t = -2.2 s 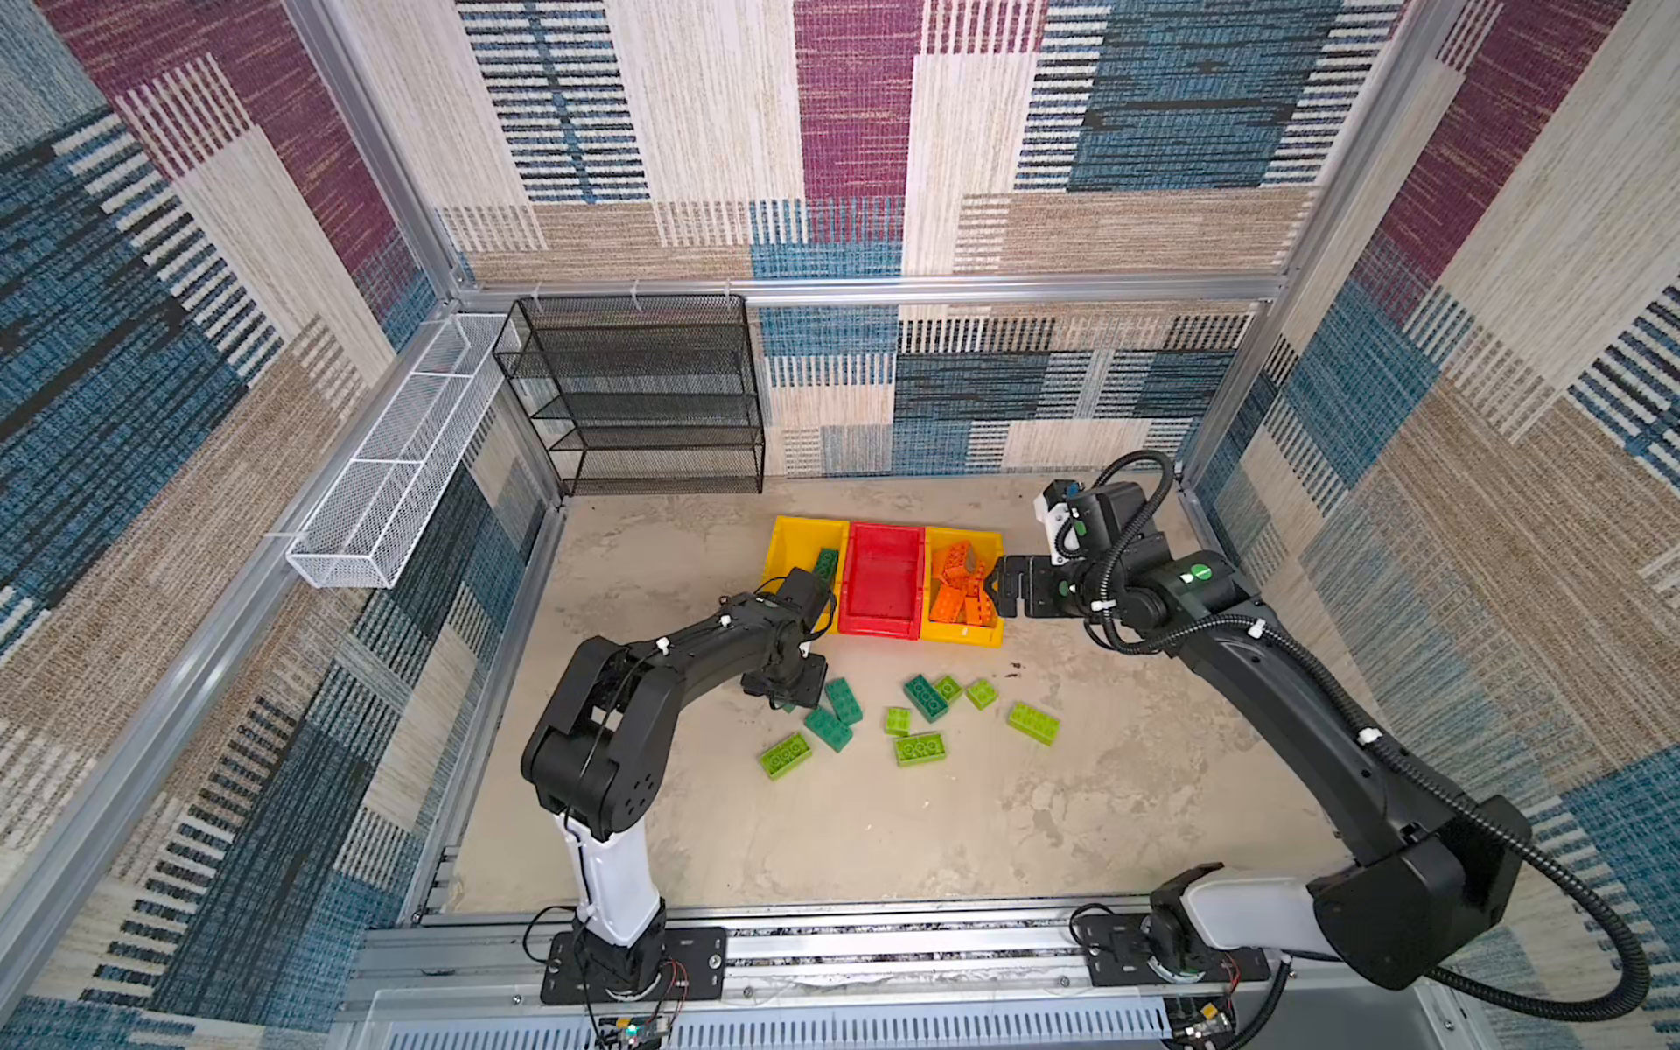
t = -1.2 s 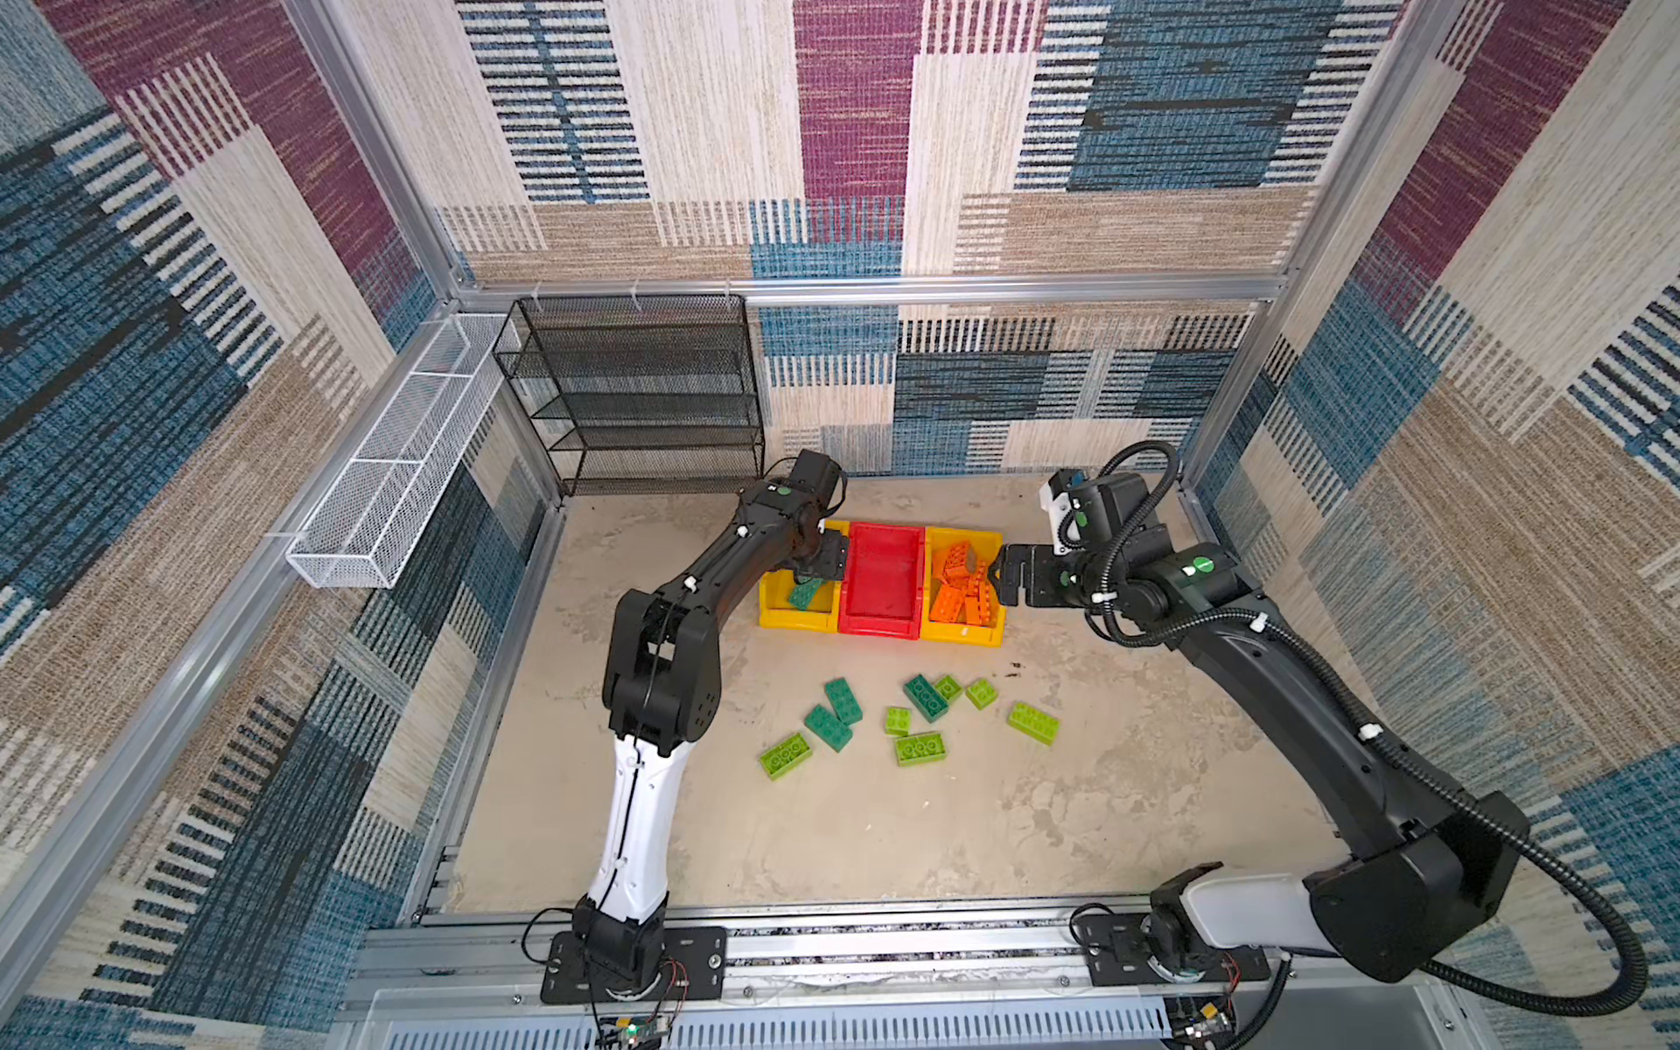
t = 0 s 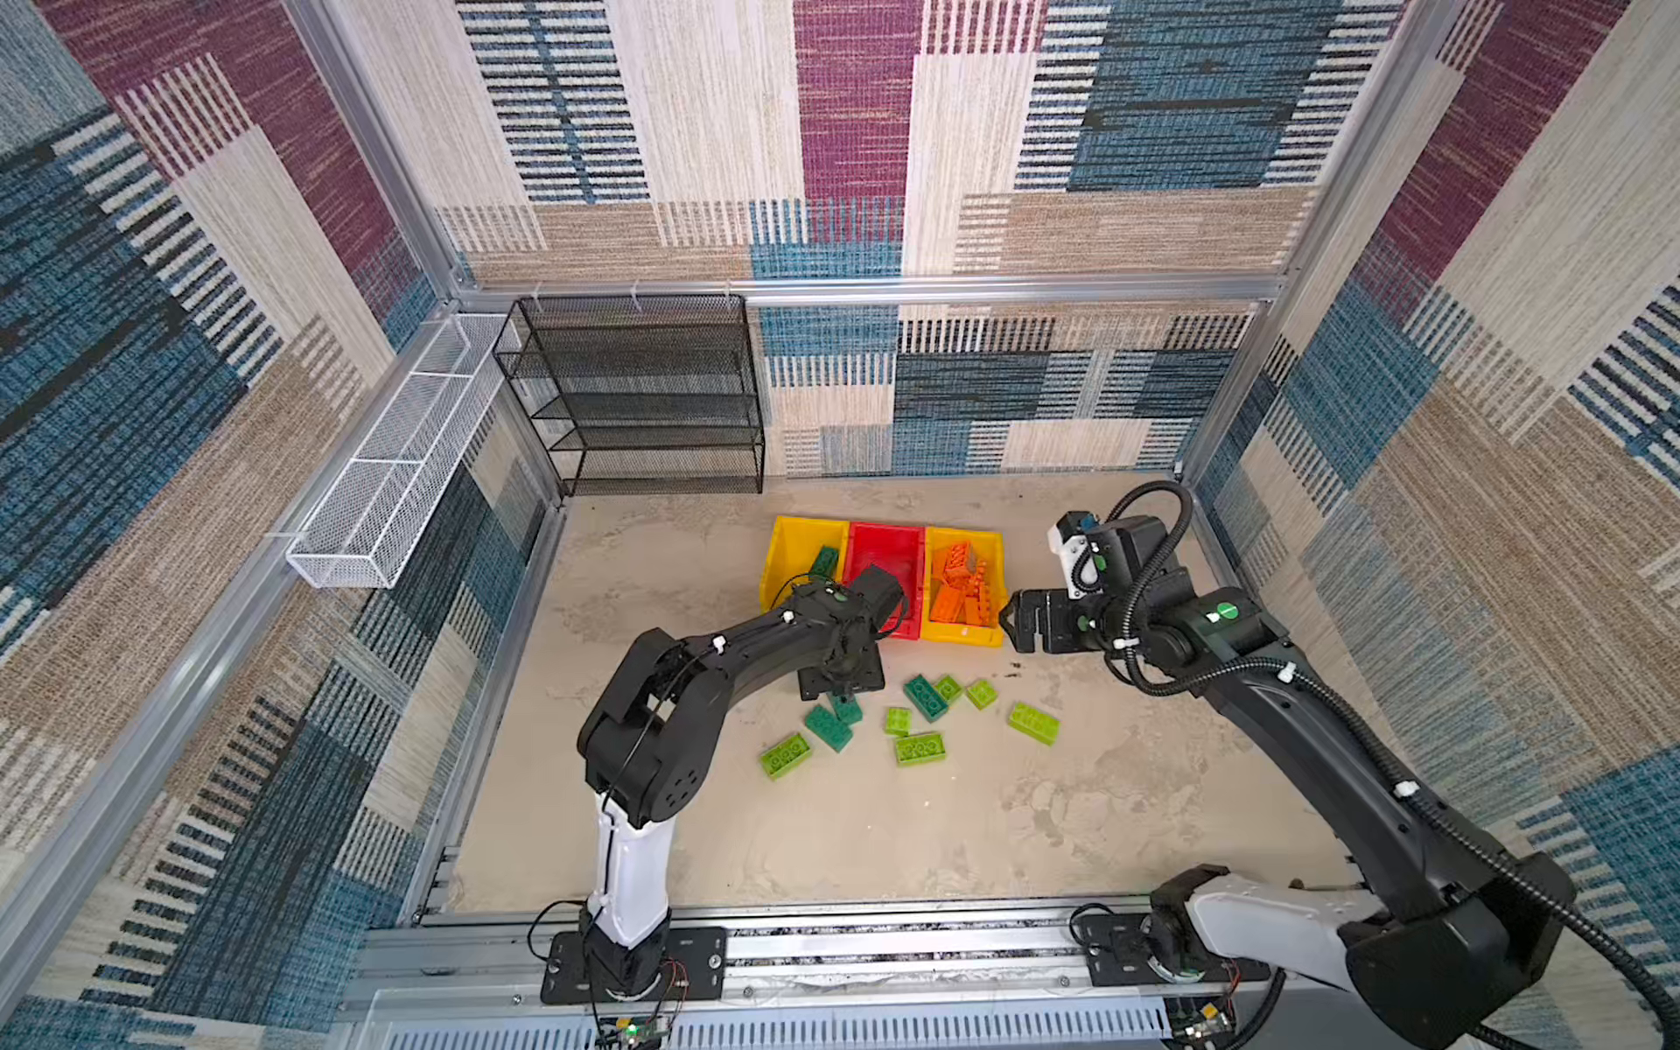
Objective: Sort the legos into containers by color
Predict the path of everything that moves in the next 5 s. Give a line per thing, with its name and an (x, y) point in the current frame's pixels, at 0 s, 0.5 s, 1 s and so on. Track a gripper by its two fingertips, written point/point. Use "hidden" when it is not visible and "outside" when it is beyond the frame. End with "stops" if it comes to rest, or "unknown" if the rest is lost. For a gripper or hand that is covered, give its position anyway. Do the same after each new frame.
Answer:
dark green brick: (845, 703) (848, 697) (806, 606) (814, 567) hidden hidden (793, 577) (793, 577) (793, 577) hidden (793, 577)
dark green brick: (827, 727) (827, 727) (827, 727) (827, 727) (827, 727) hidden hidden (832, 731) (816, 659) (809, 581) (818, 572)
left gripper: (827, 696)/(866, 690) (835, 692)/(861, 689) (795, 598)/(822, 598) (801, 554)/(832, 554) (793, 613)/(835, 609) (804, 684)/(853, 670) (814, 750)/(867, 727) (816, 739)/(848, 726) (804, 662)/(834, 650) (794, 576)/(828, 568) (769, 608)/(808, 597)
right gripper: (1003, 609)/(1011, 638) (1005, 608)/(1010, 637) (998, 588)/(1005, 617) (992, 564)/(998, 593) (993, 576)/(999, 605) (994, 594)/(1002, 623) (995, 611)/(1005, 640) (993, 601)/(1003, 627) (992, 590)/(1000, 619) (982, 586)/(990, 614) (944, 626)/(958, 649)

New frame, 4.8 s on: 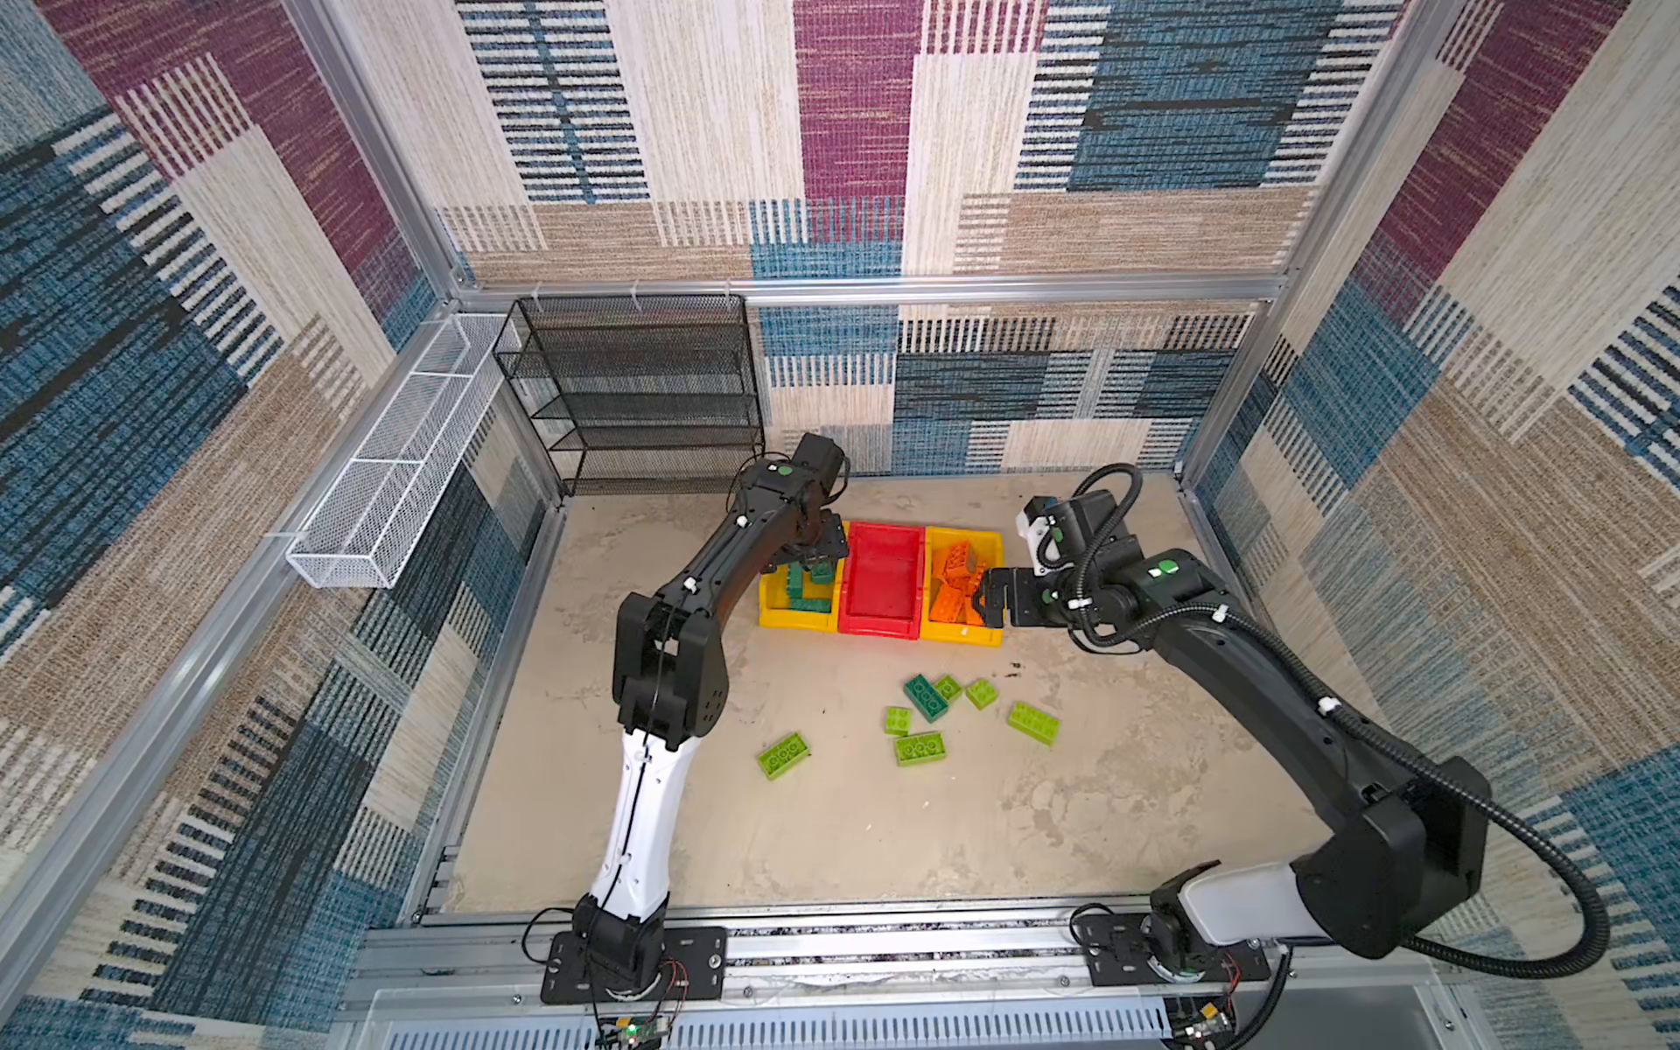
dark green brick: (924, 696) (924, 696) (927, 698) (929, 701) (919, 682) (827, 572) (795, 577) (782, 591) (782, 591) (782, 591) hidden
long lime green brick: (785, 756) (785, 756) (785, 756) (785, 756) (785, 756) (785, 756) (785, 756) (785, 756) (786, 754) (799, 716) (846, 603)
left gripper: (798, 562)/(837, 556) (735, 661)/(774, 643) (709, 709)/(751, 685) (704, 711)/(745, 688) (690, 709)/(735, 685) (688, 711)/(730, 688) (693, 719)/(740, 698) (746, 745)/(789, 732) (771, 758)/(813, 758) (789, 714)/(818, 717) (836, 601)/(867, 604)
right gripper: (974, 591)/(982, 617) (911, 667)/(932, 685) (908, 688)/(937, 690) (911, 698)/(937, 690) (906, 680)/(929, 672) (819, 572)/(840, 575) (782, 559)/(806, 570) (820, 551)/(841, 565) (900, 568)/(921, 589) (934, 572)/(958, 597) (967, 574)/(989, 605)

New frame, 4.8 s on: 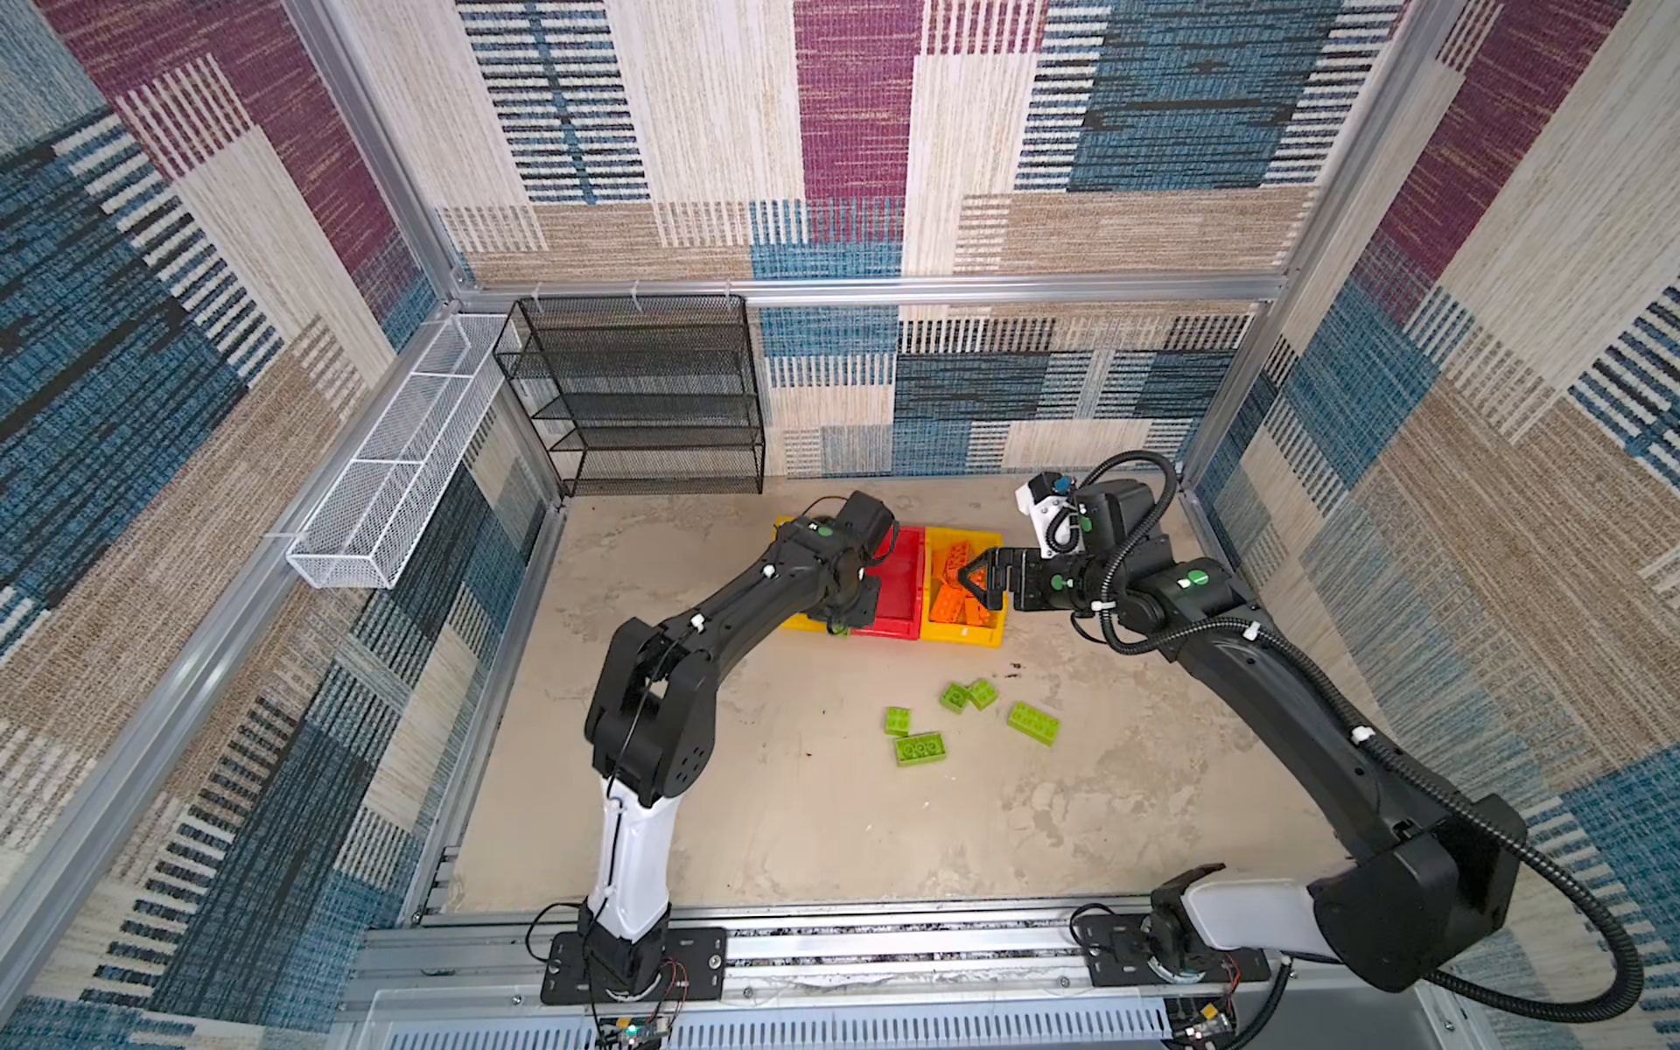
long lime green brick: (840, 617) (854, 582) hidden (858, 567) (858, 567) hidden (858, 567) stops
small lime green brick: (895, 719) (895, 719) (895, 719) (895, 719) hidden hidden (872, 606) hidden hidden (879, 609) (879, 609)
left gripper: (832, 619)/(858, 622) (842, 574)/(879, 577) (845, 629)/(887, 630) (868, 696)/(914, 700) (879, 718)/(910, 721) (848, 629)/(874, 629) (844, 573)/(881, 575) (854, 665)/(891, 678) (875, 722)/(910, 740) (896, 750)/(924, 768) (869, 658)/(894, 668)
right gripper: (958, 572)/(982, 604) (981, 576)/(1000, 608) (991, 593)/(1009, 624) (996, 604)/(1016, 636) (1002, 617)/(1025, 650) (1005, 615)/(1028, 649) (1007, 602)/(1029, 636) (1016, 617)/(1037, 652) (1020, 623)/(1042, 659) (1020, 622)/(1044, 659) (1006, 613)/(1027, 646)

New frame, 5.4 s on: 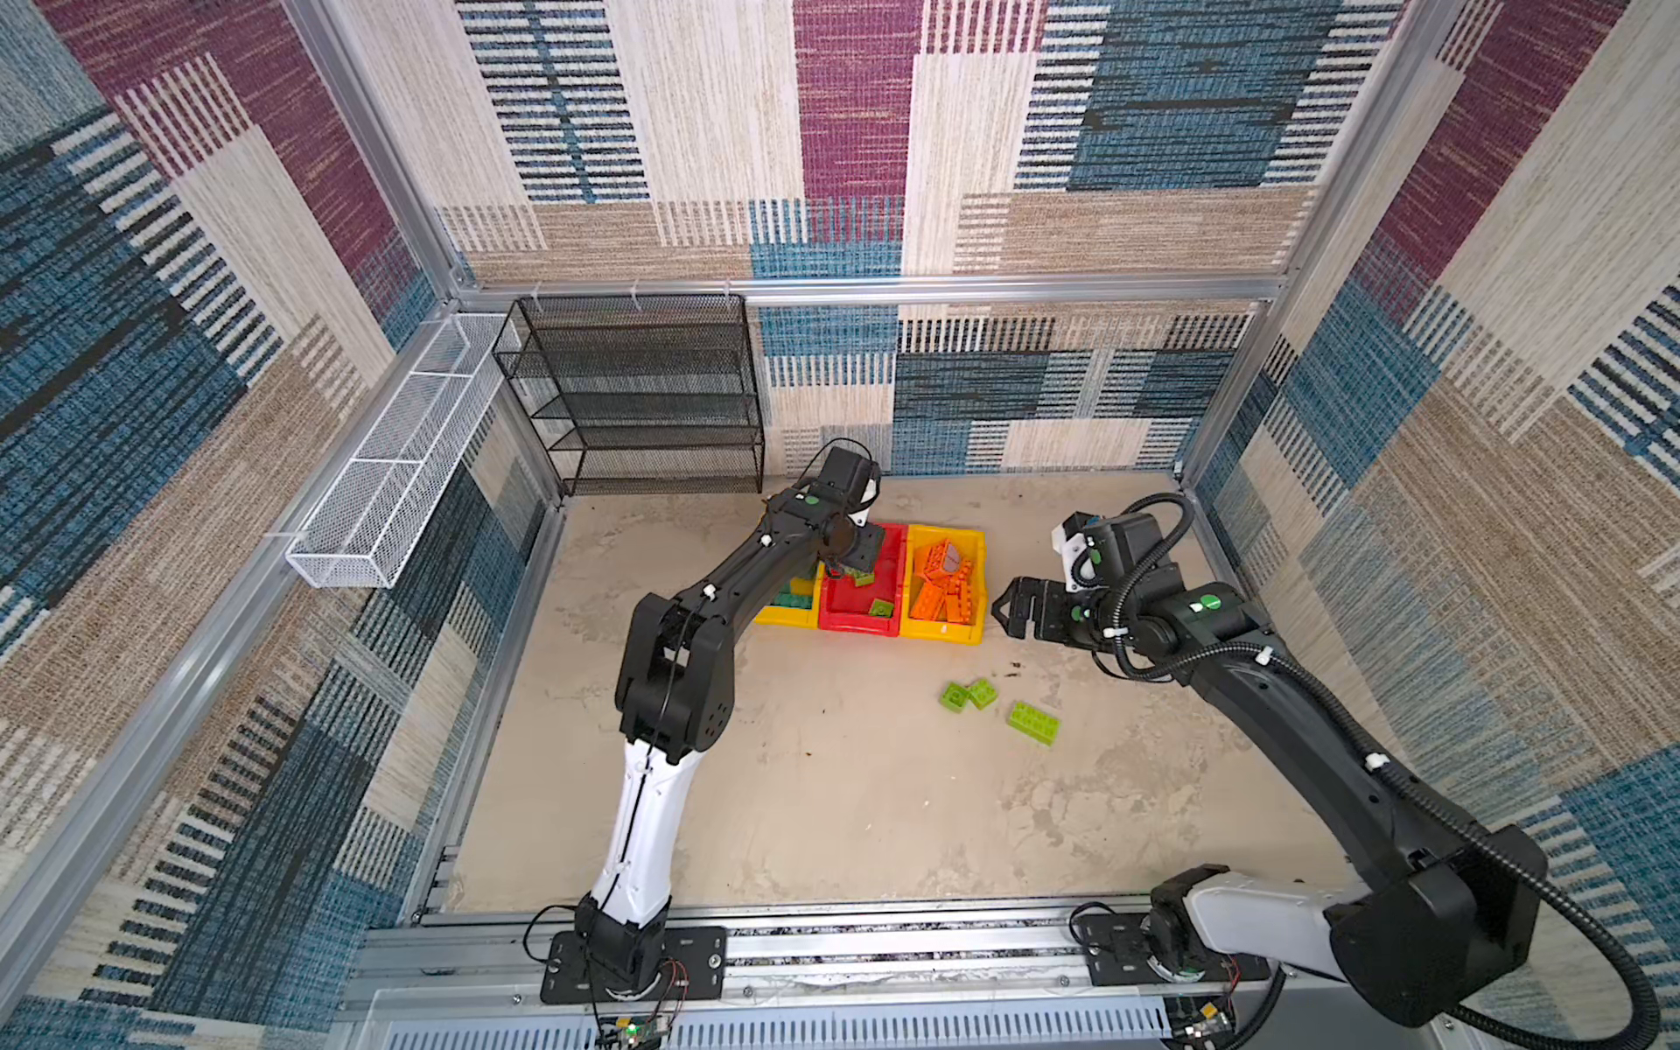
long lime green brick: (1032, 722) (1032, 722) (1032, 722) (1032, 723) (1007, 676) (941, 598) (874, 569) (864, 598) stops
left gripper: (837, 562)/(864, 570) (832, 572)/(869, 577) (812, 659)/(851, 660) (804, 683)/(843, 683) (797, 684)/(836, 684) (783, 682)/(822, 681) (766, 682)/(803, 678) (769, 684)/(806, 680) (805, 705)/(844, 705) (826, 719)/(866, 721) (817, 718)/(857, 718)
right gripper: (992, 606)/(1011, 635) (1018, 659)/(1021, 688) (1016, 694)/(1041, 723) (1014, 706)/(1044, 729) (994, 664)/(1017, 680) (930, 586)/(950, 601) (858, 534)/(878, 551) (853, 537)/(875, 560) (929, 624)/(942, 654) (977, 681)/(985, 713) (972, 676)/(980, 703)

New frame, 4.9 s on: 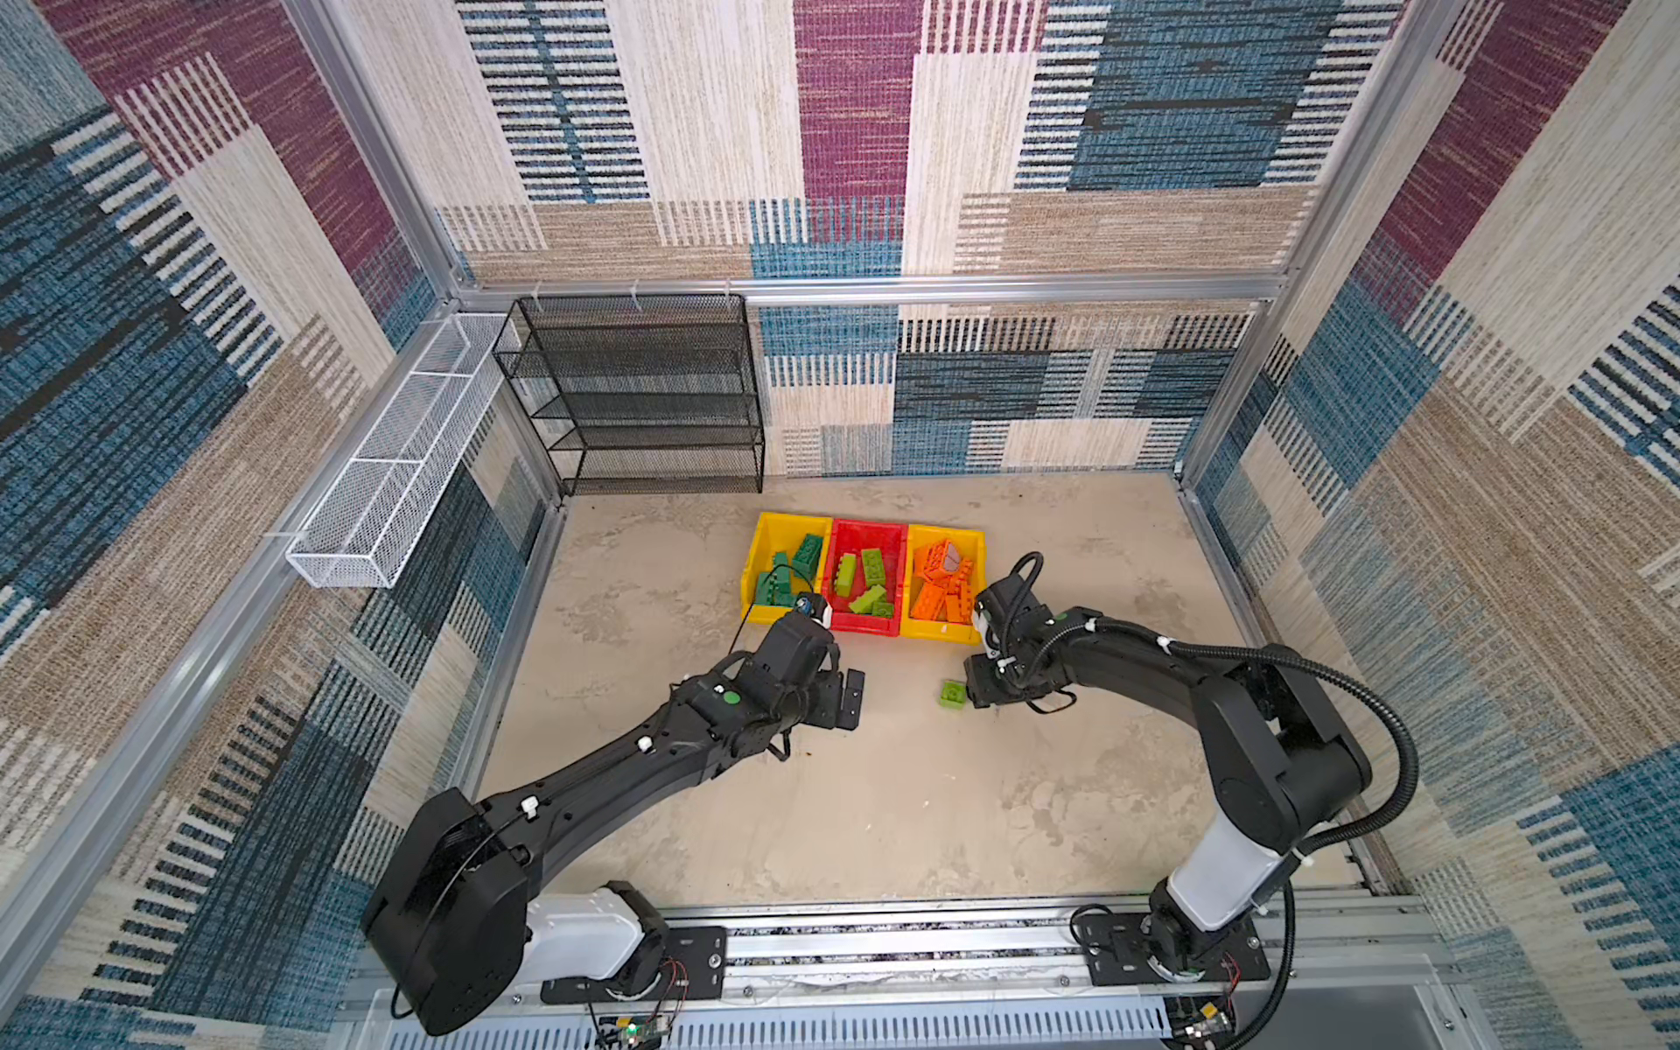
small lime green brick: (953, 693) (953, 693) (953, 693) (953, 693) hidden hidden hidden hidden hidden (869, 580) (869, 580)
left gripper: (819, 719)/(858, 719) (809, 716)/(847, 715) (797, 712)/(834, 710) (824, 708)/(862, 710) (911, 704)/(953, 713) (945, 701)/(987, 714) (944, 700)/(970, 708) (925, 668)/(951, 673) (850, 577)/(877, 580) (853, 554)/(892, 559) (793, 572)/(832, 572)
right gripper: (971, 677)/(979, 703) (950, 639)/(959, 662) (885, 554)/(895, 574) (893, 541)/(900, 566) (1030, 580)/(1027, 610) (1089, 597)/(1084, 631) (1089, 600)/(1084, 635) (1089, 595)/(1084, 629) (1087, 591)/(1082, 625) (1084, 577)/(1076, 612) (1084, 604)/(1084, 638)

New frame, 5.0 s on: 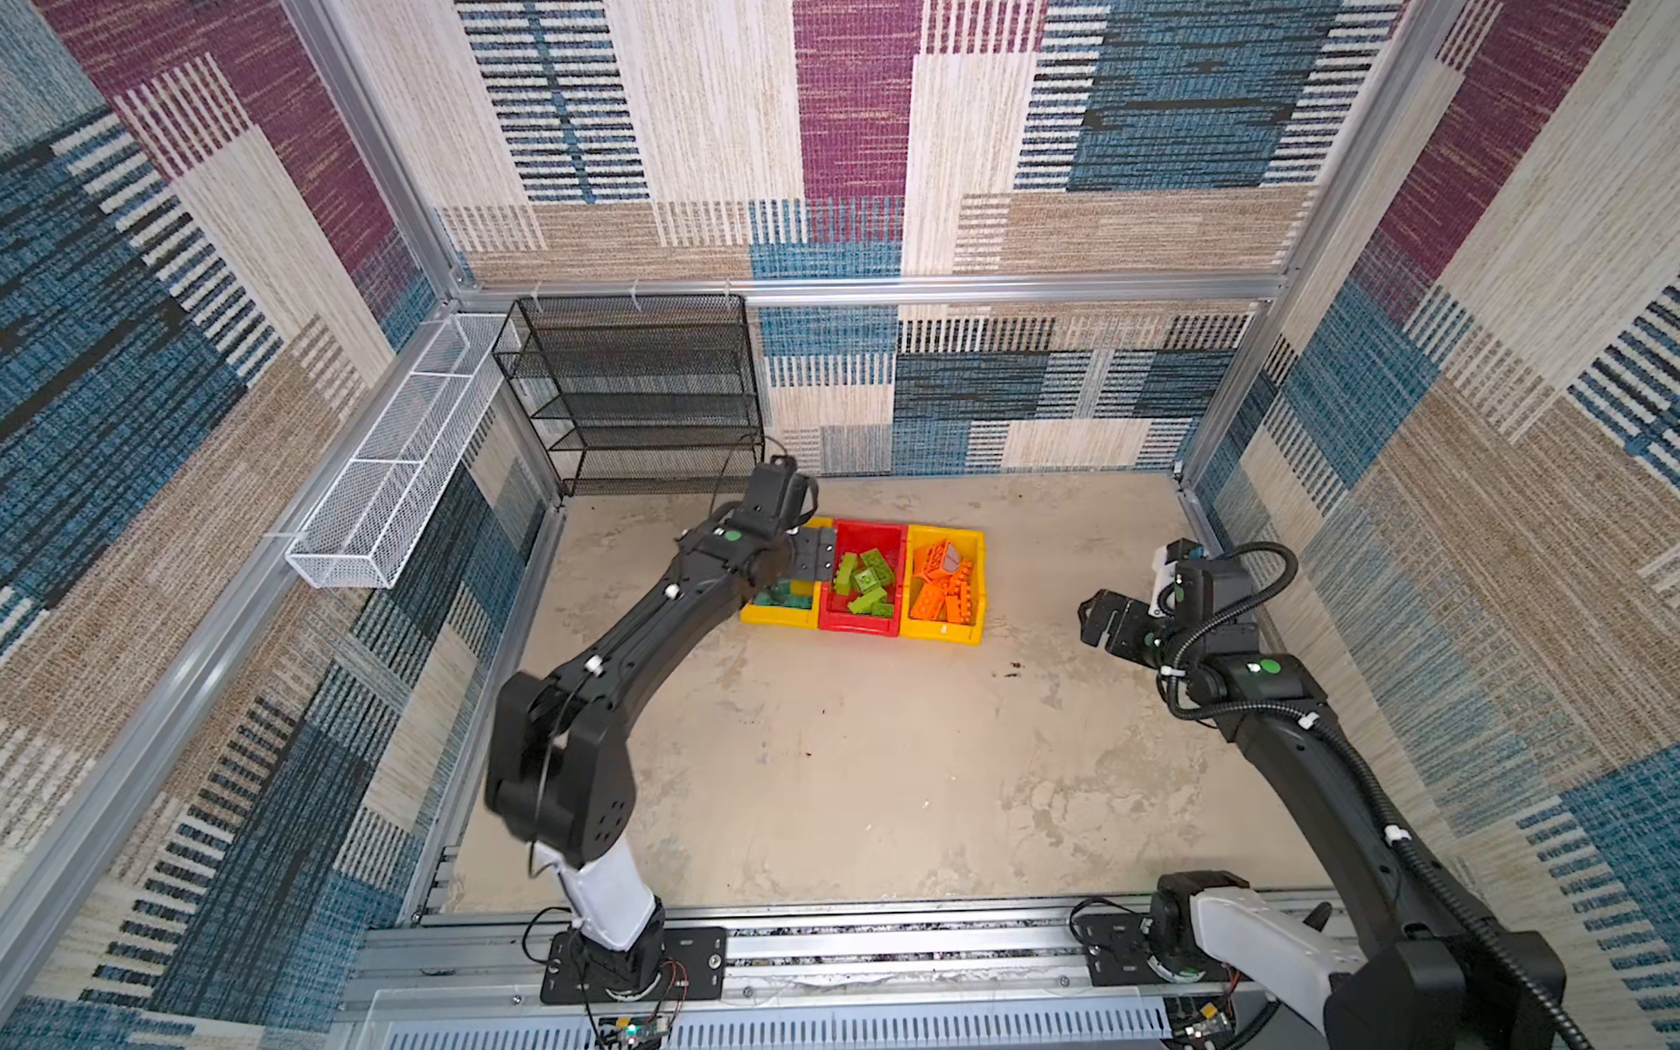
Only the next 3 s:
left gripper: (793, 572)/(832, 572) (601, 677)/(714, 667) (574, 659)/(685, 642) (568, 658)/(676, 636) (578, 669)/(680, 646) (593, 648)/(688, 630) (599, 648)/(693, 627)
right gripper: (1084, 604)/(1084, 638) (1092, 646)/(1089, 701) (1096, 604)/(1087, 659) (1087, 595)/(1081, 650) (1074, 601)/(1074, 654) (1079, 617)/(1079, 669) (1079, 612)/(1079, 667)

